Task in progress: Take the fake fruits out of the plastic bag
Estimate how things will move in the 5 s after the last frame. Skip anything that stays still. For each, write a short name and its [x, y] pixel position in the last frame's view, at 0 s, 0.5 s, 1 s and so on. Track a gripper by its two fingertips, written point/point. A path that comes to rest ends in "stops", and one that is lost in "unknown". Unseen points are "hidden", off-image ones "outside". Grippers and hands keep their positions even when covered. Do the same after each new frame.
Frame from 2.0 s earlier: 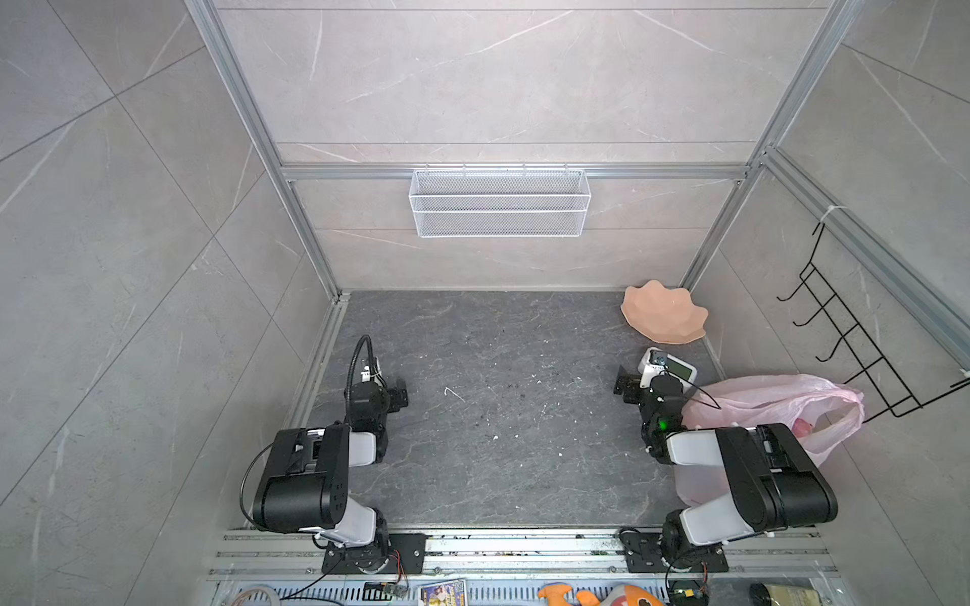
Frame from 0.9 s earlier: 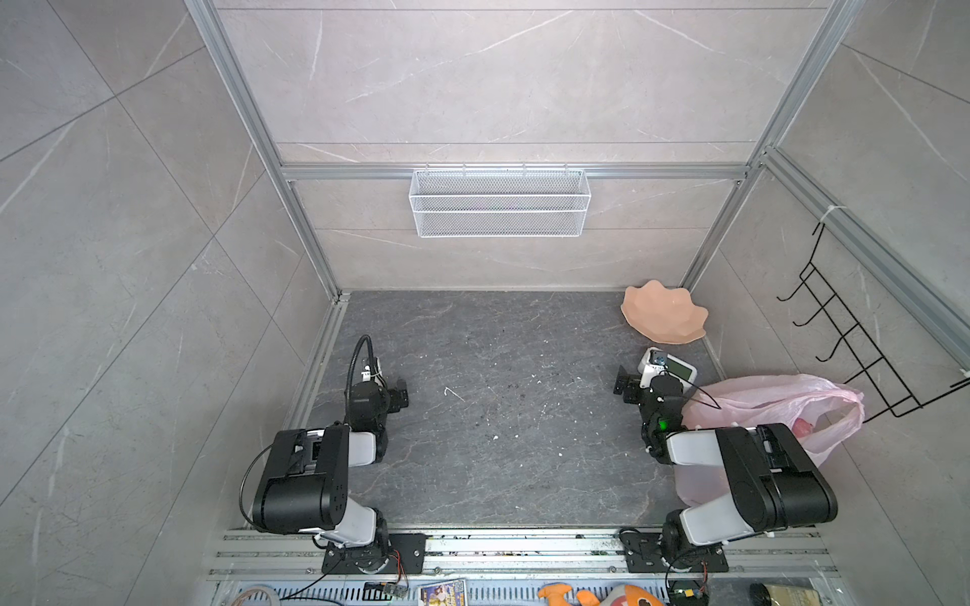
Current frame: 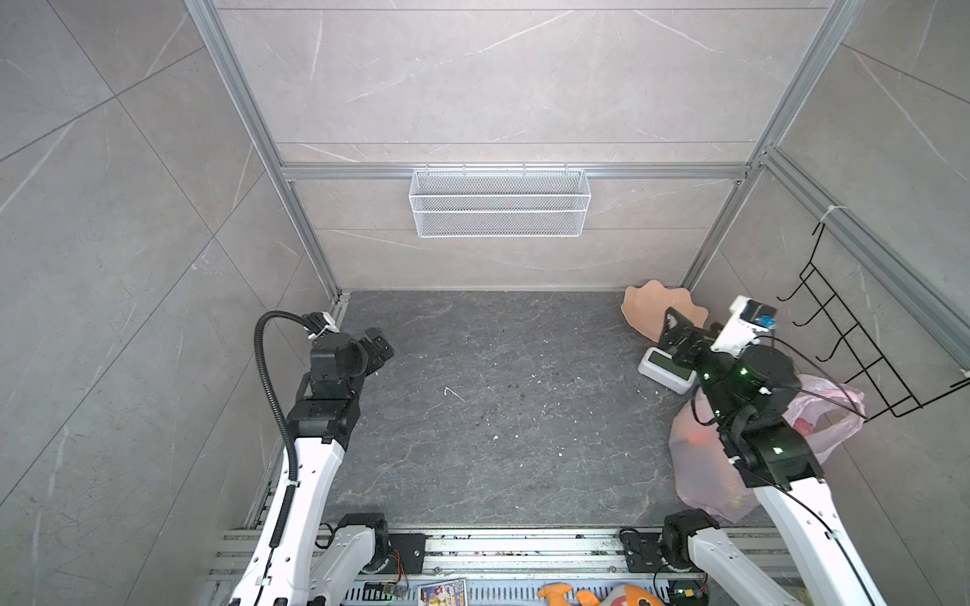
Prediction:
pink plastic bag: [750, 436] [750, 436] [750, 436] [740, 436] [732, 420] [612, 406] [542, 397] [515, 394] stops
left gripper: [377, 330]/[393, 353] [394, 348]/[402, 373] [409, 359]/[415, 383] [408, 362]/[414, 387] [408, 362]/[414, 388] [405, 362]/[411, 388] [400, 362]/[408, 389] [400, 361]/[408, 388] [414, 356]/[419, 381] [429, 361]/[434, 386] [432, 356]/[435, 380]
right gripper: [670, 311]/[661, 342] [737, 351]/[717, 376] [729, 371]/[734, 394] [719, 383]/[723, 394] [677, 376]/[684, 389] [551, 356]/[557, 364] [487, 333]/[494, 345] [485, 335]/[493, 362] [546, 343]/[554, 370] [527, 353]/[539, 380] [521, 361]/[535, 388]

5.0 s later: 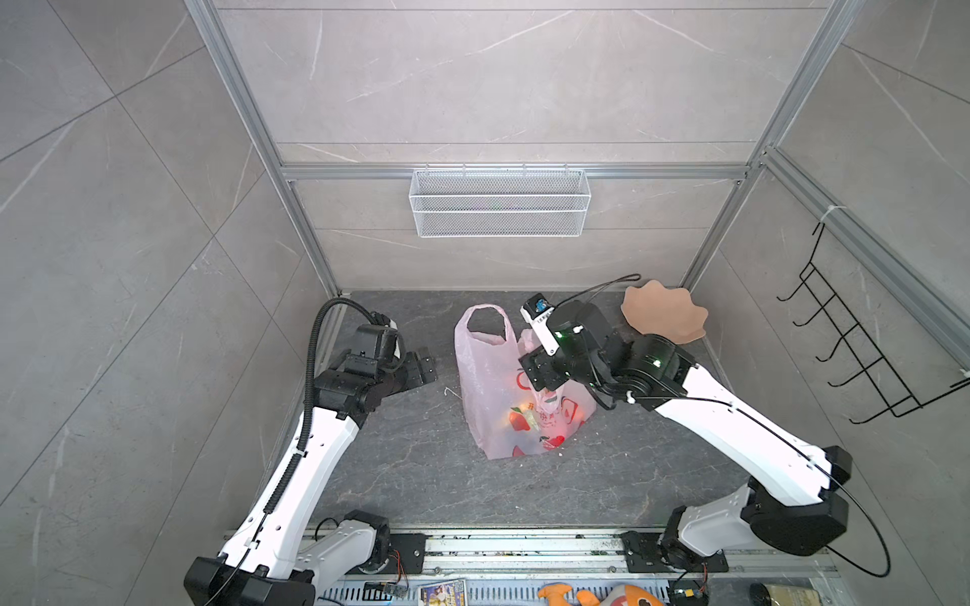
pink plastic bag: [515, 394] [520, 392] [521, 391] [526, 388] [519, 340] [510, 333] [515, 346] [518, 364] [524, 363] stops
yellow banana: hidden hidden hidden hidden hidden [507, 331] [521, 349] [533, 370] [523, 362] stops
beige pear: hidden hidden hidden hidden hidden [542, 330] [546, 338] hidden [564, 364] stops
dark grapes: hidden hidden hidden hidden hidden [481, 326] [487, 330] hidden [487, 355] hidden hidden
left gripper: [432, 356]/[435, 380] [482, 333]/[482, 358] [518, 308]/[524, 335] [500, 311]/[505, 314] [427, 277]/[429, 284] [416, 312]/[417, 320] [410, 333]/[412, 346] [428, 327]/[429, 352] [477, 332]/[475, 359] [521, 359]/[515, 374] [532, 370]/[524, 380]
right gripper: [521, 361]/[535, 388] [543, 339]/[549, 364] [543, 344]/[549, 370] [573, 321]/[573, 342] [604, 302]/[603, 312] [583, 315]/[580, 324] [585, 330]/[583, 340] [580, 346]/[579, 358] [587, 343]/[588, 359] [588, 346]/[589, 361] [595, 347]/[596, 362]

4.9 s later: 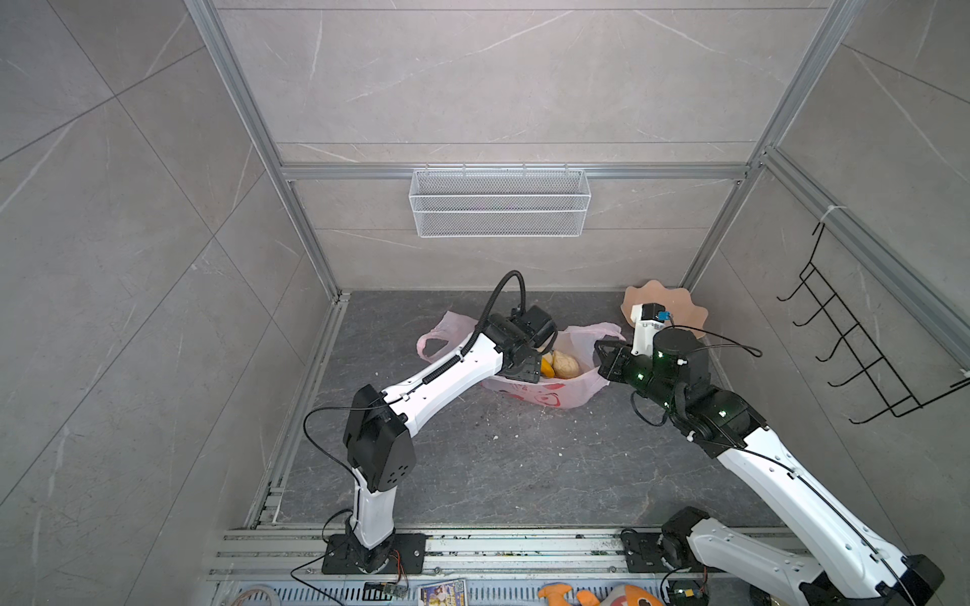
beige pear: [565, 365] [564, 366] [559, 363] [546, 354] [544, 356] [535, 355] [533, 355] [531, 356] [529, 357] hidden [547, 359]
dark grapes: hidden hidden [499, 347] [496, 350] [486, 363] [484, 368] [487, 364] [488, 364] [485, 366] [478, 372] hidden
left gripper: [537, 371]/[529, 382] [499, 359]/[492, 371] [486, 351]/[479, 362] [485, 357]/[481, 367] [477, 361]/[475, 373] [476, 369]/[474, 382] [477, 367]/[476, 381] [477, 367]/[476, 380] [476, 369]/[475, 384] [465, 377]/[463, 392] [479, 379]/[476, 394]
right gripper: [596, 347]/[597, 362] [588, 350]/[589, 363] [591, 353]/[591, 368] [594, 360]/[594, 372] [609, 350]/[607, 360] [602, 341]/[601, 351] [595, 331]/[595, 359] [550, 339]/[557, 358] [545, 342]/[554, 358] [565, 329]/[568, 340] [568, 318]/[568, 327]

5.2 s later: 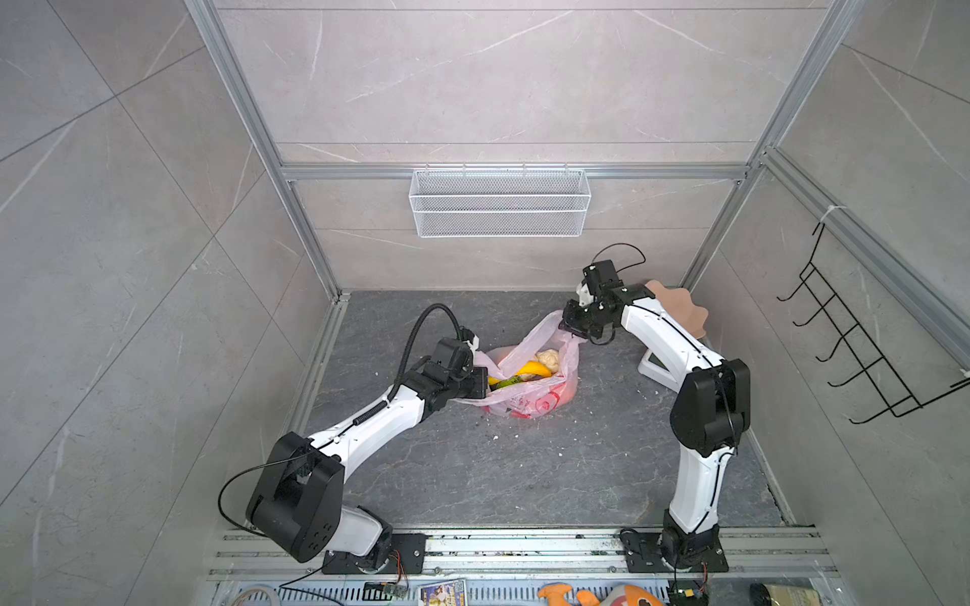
pink plastic bag: [530, 373] [528, 377] [524, 383] [517, 381] [512, 373] stops
left gripper: [488, 379]/[485, 394] [484, 382]/[482, 397] [484, 383]/[482, 398] [476, 382]/[474, 395] [468, 371]/[465, 382] [488, 378]/[484, 390] [494, 372]/[488, 385] [502, 368]/[493, 383] [494, 368]/[485, 382] [456, 377]/[450, 389] [462, 372]/[456, 384]
right gripper: [565, 315]/[565, 324] [557, 332]/[560, 346] [544, 363]/[554, 373] [555, 376]/[563, 386] [567, 361]/[564, 371] [561, 361]/[559, 371] [553, 365]/[551, 376] [558, 365]/[555, 376] [561, 364]/[558, 374] [574, 358]/[571, 366] [569, 360]/[566, 370]

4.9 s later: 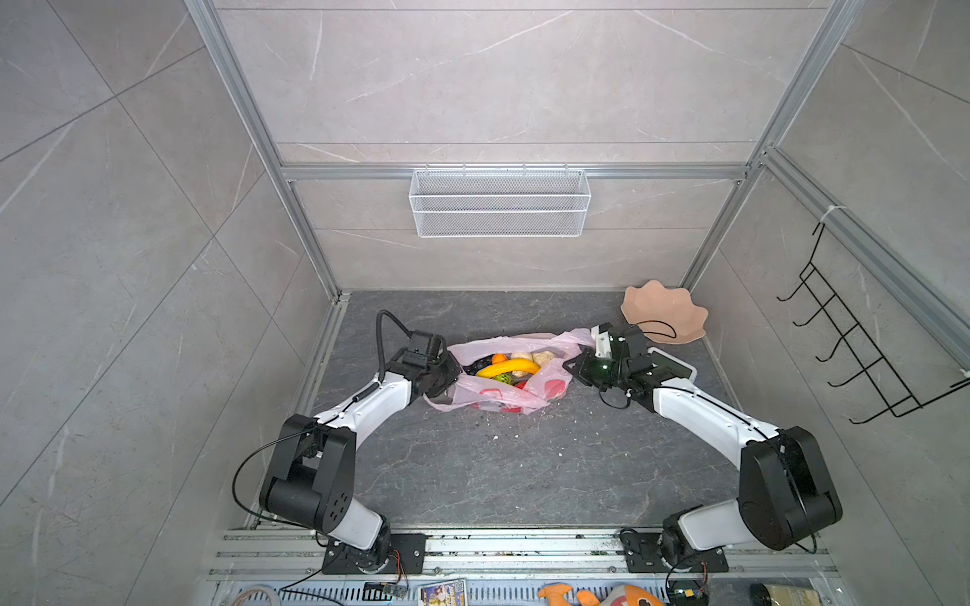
left gripper: [459, 371]/[453, 383] [473, 376]/[467, 388] [474, 377]/[468, 389] [460, 385]/[455, 396] [468, 375]/[464, 387] [488, 380]/[482, 394] [523, 379]/[514, 389] [485, 359]/[476, 373] [461, 333]/[456, 345] [465, 336]/[460, 348] [464, 352]/[459, 364]
right gripper: [568, 361]/[565, 368] [571, 358]/[567, 377] [543, 365]/[543, 383] [559, 367]/[556, 378] [558, 367]/[555, 376] [559, 367]/[558, 376] [564, 368]/[562, 379] stops

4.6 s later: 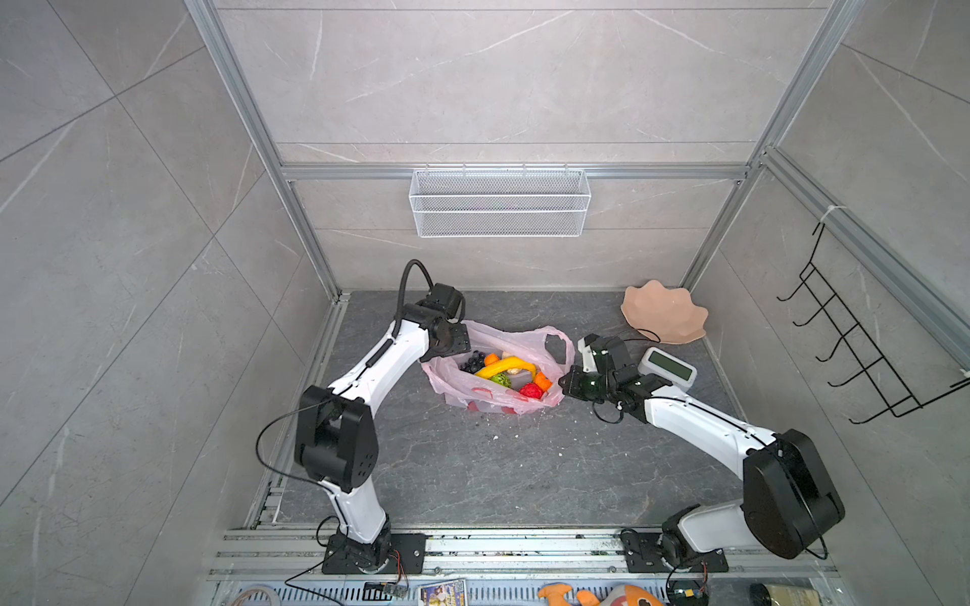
dark grapes: [473, 362] [472, 365] [472, 368] [471, 370] [468, 376] [465, 382] [466, 385] [479, 379] [480, 386] stops
left gripper: [467, 338]/[462, 350] [463, 356]/[458, 368] [460, 374]/[454, 385] [456, 385]/[452, 395] [449, 389]/[445, 401] [443, 394]/[438, 406] [442, 395]/[437, 406] [462, 388]/[458, 400] [464, 393]/[460, 405] [466, 399]/[462, 410] [453, 401]/[448, 411]
right gripper: [564, 377]/[562, 386] [565, 374]/[563, 383] [566, 372]/[563, 380] [564, 361]/[562, 379] [556, 349]/[558, 365] [549, 338]/[553, 351] [553, 332]/[550, 342] [537, 323]/[530, 335] [548, 351]/[545, 364] [559, 379]/[559, 394] [562, 383]/[561, 397]

